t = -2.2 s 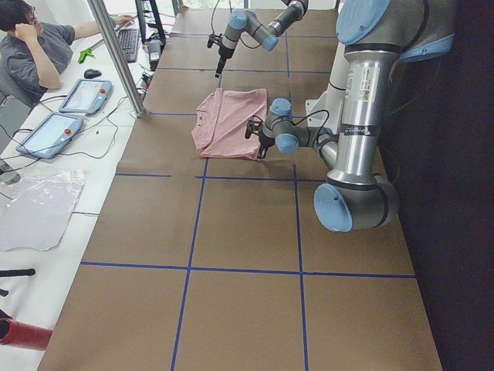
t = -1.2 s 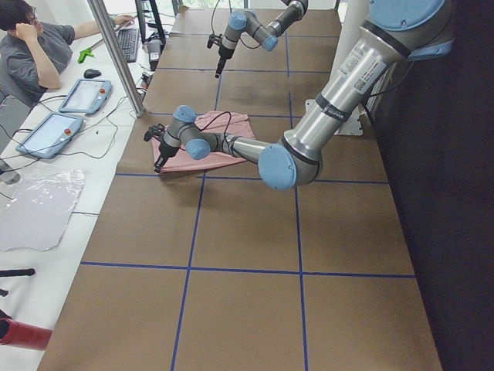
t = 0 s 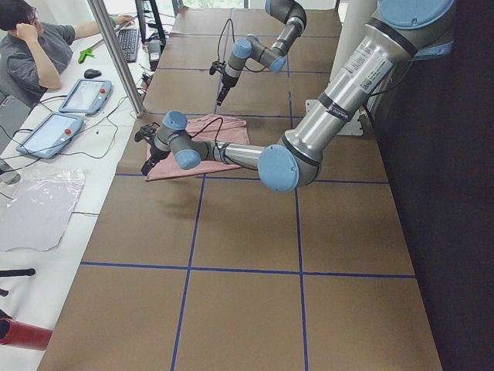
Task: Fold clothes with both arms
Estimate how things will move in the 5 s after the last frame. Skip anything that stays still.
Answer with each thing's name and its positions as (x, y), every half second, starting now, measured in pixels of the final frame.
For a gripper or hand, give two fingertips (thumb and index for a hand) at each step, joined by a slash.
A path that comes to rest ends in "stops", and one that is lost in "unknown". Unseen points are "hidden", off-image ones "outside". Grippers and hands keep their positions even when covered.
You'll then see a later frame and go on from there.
pink shirt: (198, 147) (198, 147) (198, 147) (198, 147) (198, 147) (198, 147) (200, 146) (204, 143) (210, 140) (231, 128) (243, 121)
robot's right gripper: (218, 104)/(223, 96) (225, 115)/(228, 109) (228, 118)/(231, 112) (231, 120)/(234, 115) (233, 121)/(235, 116) (234, 121)/(236, 117) (234, 120)/(235, 118) (235, 119)/(235, 119) (241, 110)/(242, 110) (270, 96)/(270, 96) (281, 97)/(281, 95)

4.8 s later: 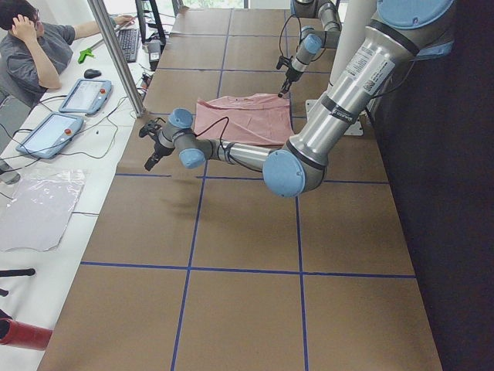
hand on the left: (14, 26)/(19, 15) (10, 26)/(16, 20) (11, 26)/(17, 20) (13, 26)/(19, 20) (17, 26)/(22, 20) (21, 26)/(27, 21) (26, 26)/(32, 22) (16, 29)/(19, 21) (12, 29)/(15, 21) (9, 30)/(12, 23) (8, 31)/(12, 25)
robot's left gripper: (149, 169)/(161, 157) (159, 159)/(169, 146) (211, 141)/(215, 124) (264, 128)/(263, 111) (285, 137)/(282, 126) (292, 143)/(290, 135) (295, 144)/(292, 137) (294, 144)/(293, 138) (293, 141)/(293, 141) stops
robot's right gripper: (279, 96)/(279, 96) (281, 95)/(282, 89) (279, 89)/(280, 82) (273, 85)/(274, 79) (271, 84)/(272, 78) (271, 84)/(272, 78) (271, 84)/(272, 78) (271, 84)/(272, 79) (271, 86)/(272, 80) (270, 93)/(273, 87) (276, 100)/(278, 93)

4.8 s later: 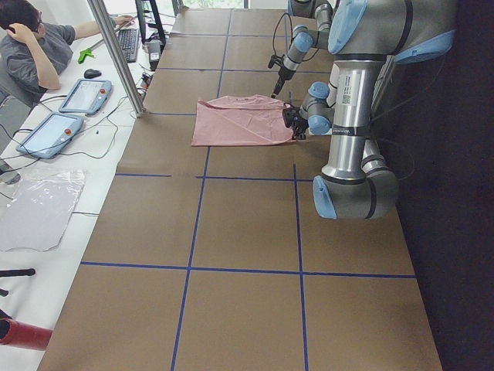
pink shirt: (243, 121) (243, 121) (243, 121) (243, 121) (243, 121) (243, 121) (246, 119) (251, 114) (254, 112) (254, 115) (254, 118)
hand on the left: (8, 31)/(12, 25) (8, 31)/(12, 25) (8, 31)/(13, 26) (8, 31)/(13, 26) (8, 31)/(13, 26) (9, 30)/(14, 25) (11, 29)/(16, 24) (13, 28)/(18, 23) (15, 28)/(20, 23) stops
robot's left gripper: (293, 139)/(293, 139) (293, 139)/(293, 139) (293, 139)/(293, 138) (293, 138)/(293, 138) (293, 138)/(293, 138) (293, 138)/(293, 138) (293, 135)/(293, 135) (294, 119)/(294, 119) (303, 93)/(303, 93) (269, 96)/(269, 96) (237, 118)/(237, 118)
robot's right gripper: (272, 97)/(275, 91) (278, 103)/(280, 97) (278, 106)/(280, 100) (278, 106)/(279, 101) (280, 104)/(280, 104) (280, 104)/(280, 104) (279, 103)/(279, 102) (281, 90)/(281, 90) (289, 69)/(289, 68) (275, 72)/(275, 71) (243, 88)/(243, 88)

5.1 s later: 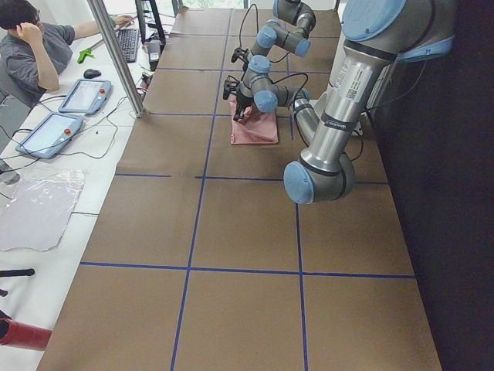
pink shirt: (254, 118) (250, 119) (246, 120) stops
robot's left gripper: (235, 120)/(235, 120) (214, 135)/(216, 128) (212, 136)/(217, 122) (212, 131)/(219, 117) (201, 140)/(213, 127) (171, 180)/(191, 168) (191, 263)/(206, 239) (224, 292)/(234, 263) (217, 285)/(228, 257) stops
robot's right gripper: (239, 90)/(239, 89) (211, 93)/(213, 89) (210, 92)/(212, 82) (214, 86)/(216, 75) (220, 48)/(218, 37) (233, 7)/outside (252, 3)/outside (256, 6)/outside stops

